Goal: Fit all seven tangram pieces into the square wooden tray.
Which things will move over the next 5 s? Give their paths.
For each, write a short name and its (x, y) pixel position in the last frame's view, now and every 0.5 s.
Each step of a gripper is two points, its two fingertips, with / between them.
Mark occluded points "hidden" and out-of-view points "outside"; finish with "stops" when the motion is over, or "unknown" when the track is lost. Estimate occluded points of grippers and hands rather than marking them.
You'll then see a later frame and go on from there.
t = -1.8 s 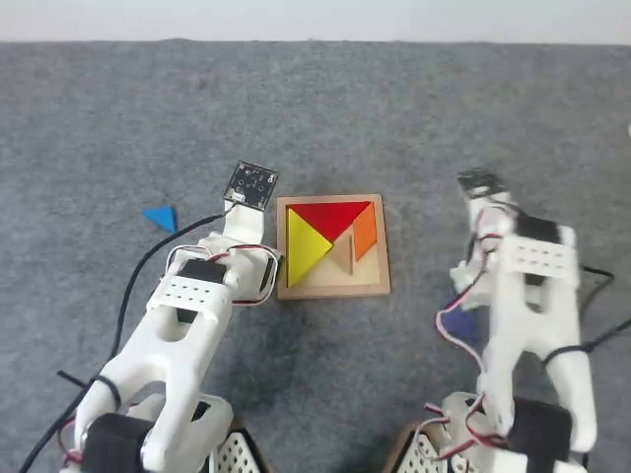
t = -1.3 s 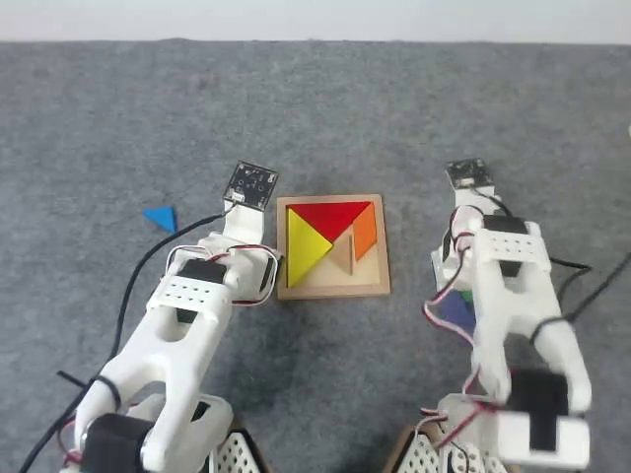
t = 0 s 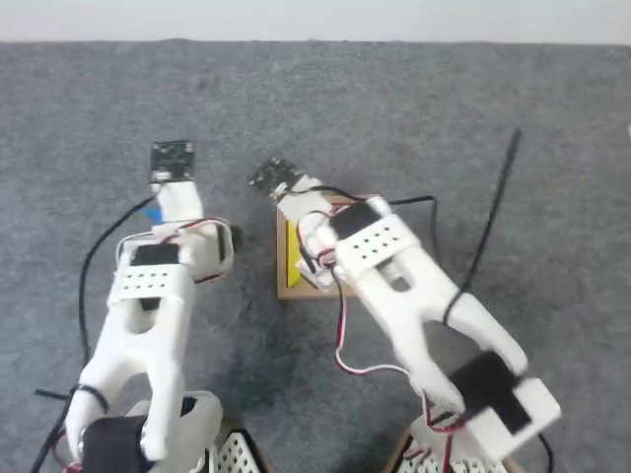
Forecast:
square wooden tray: (332, 246) (332, 246) (332, 246) (332, 246) (340, 232) stops
left gripper: (239, 239)/(201, 241) (234, 234)/(195, 237) (235, 234)/(195, 237) (236, 234)/(196, 237) (238, 235)/(197, 237) (239, 235)/(199, 237) (236, 230)/(196, 232) (231, 224)/(191, 225) (228, 219)/(188, 219) (231, 221)/(191, 220) (234, 223)/(194, 221)
right gripper: (314, 279)/(338, 257) (307, 289)/(328, 266) (314, 279)/(337, 257) (317, 279)/(340, 257) (331, 257)/(356, 237) (358, 245)/(386, 228) (392, 262)/(423, 249) (428, 287)/(461, 279) (456, 309)/(489, 303) (449, 314)/(479, 304) (442, 320)/(469, 304)

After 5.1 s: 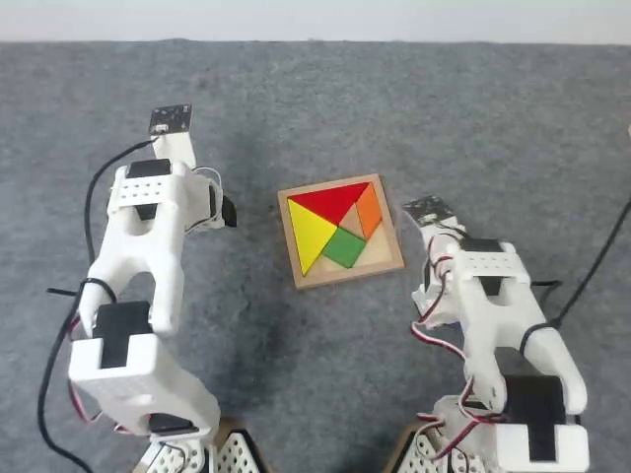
purple triangle piece: (460, 317) hidden hidden hidden (441, 236) (439, 236) (438, 236) (438, 236) (430, 231) (404, 238) (376, 252)
left gripper: (235, 224)/(194, 221) (235, 224)/(194, 221) (235, 224)/(194, 221) (236, 229)/(196, 226) (240, 234)/(199, 232) stops
right gripper: (441, 321)/(467, 305) (445, 302)/(467, 285) (444, 271)/(457, 252) (407, 249)/(404, 227) (444, 235)/(457, 215) (443, 242)/(463, 221) (427, 255)/(450, 231) (429, 252)/(447, 233) (419, 235)/(442, 224) (389, 233)/(418, 232) (361, 245)/(392, 249)

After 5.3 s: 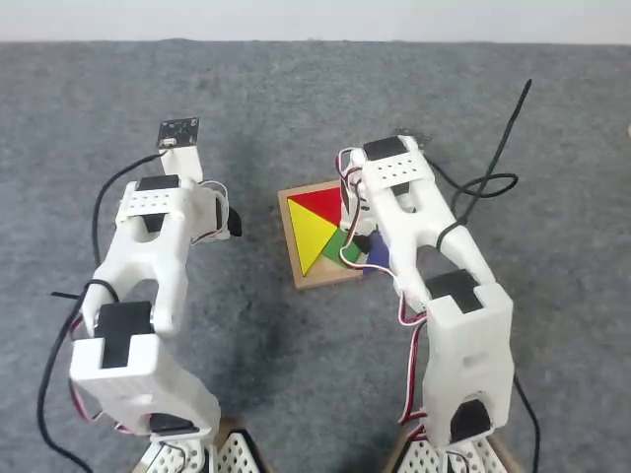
left gripper: (241, 235)/(200, 234) (241, 235)/(200, 234) (242, 235)/(201, 234) (242, 235)/(201, 234) (242, 235)/(201, 234) (242, 232)/(201, 231) (237, 220)/(197, 220) (216, 212)/(175, 214) (200, 206)/(161, 210) (181, 202)/(145, 211) (182, 201)/(147, 210)
right gripper: (364, 247)/(396, 251) (363, 237)/(402, 245) (356, 264)/(407, 272) (371, 276)/(411, 279) (377, 272)/(408, 274) (383, 259)/(411, 261) (415, 272)/(444, 269) (435, 303)/(463, 298) stops

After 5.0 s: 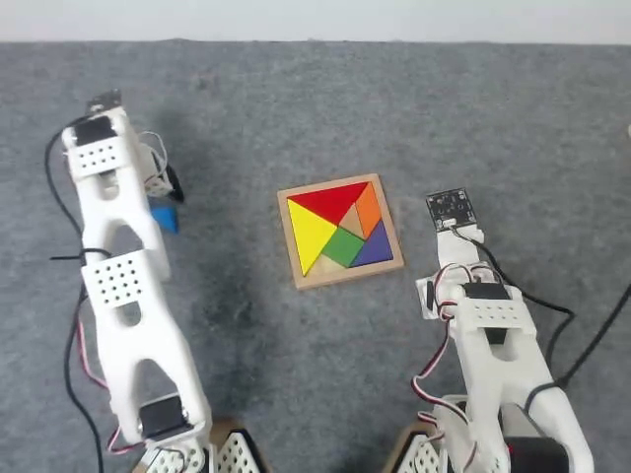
small blue triangle piece: (163, 218) (181, 253) (183, 271) (183, 271) (183, 271) (183, 271) (183, 271) (183, 271) (185, 272) hidden hidden
left gripper: (182, 201)/(147, 210) (195, 248)/(160, 244) (184, 248)/(152, 236) (186, 257)/(163, 230) (191, 289)/(179, 255) (180, 294)/(169, 259) (179, 293)/(170, 258) (183, 291)/(175, 260) (184, 287)/(179, 262) (223, 280)/(219, 259) (290, 272)/(285, 251)

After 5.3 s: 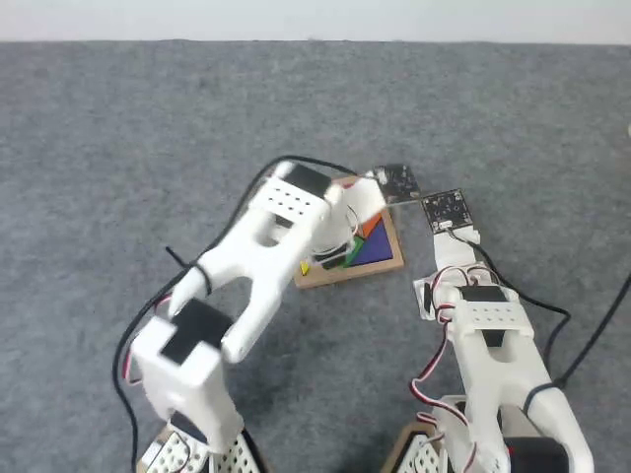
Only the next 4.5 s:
left gripper: (330, 267)/(324, 246) (331, 274)/(324, 250) (332, 281)/(324, 253) (326, 277)/(316, 248) (304, 236)/(289, 216) (256, 194)/(235, 188) (218, 217)/(202, 216) (223, 249)/(212, 248) (230, 287)/(221, 285) (231, 302)/(222, 300)
right gripper: (433, 307)/(461, 301) (432, 309)/(461, 301) (432, 310)/(461, 302) (432, 309)/(461, 302) (442, 306)/(470, 301) (459, 298)/(484, 297) (463, 293)/(485, 291) (471, 302)/(488, 302) (480, 317)/(492, 318) (479, 323)/(491, 325)

